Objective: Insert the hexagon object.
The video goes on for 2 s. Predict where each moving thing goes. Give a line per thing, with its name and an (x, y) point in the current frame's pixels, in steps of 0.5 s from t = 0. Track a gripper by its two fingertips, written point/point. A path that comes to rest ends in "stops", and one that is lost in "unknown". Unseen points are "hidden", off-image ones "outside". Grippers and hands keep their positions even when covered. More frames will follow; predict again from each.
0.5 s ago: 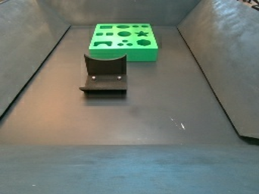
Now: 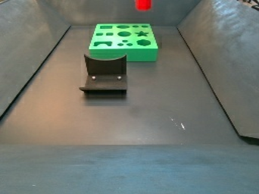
red hexagonal peg: (143, 0) (144, 16) (145, 27) (144, 29) (144, 41)
robot gripper: outside (136, 15)/(153, 17) (136, 20)/(153, 22) (137, 22)/(153, 24) (137, 34)/(152, 38)

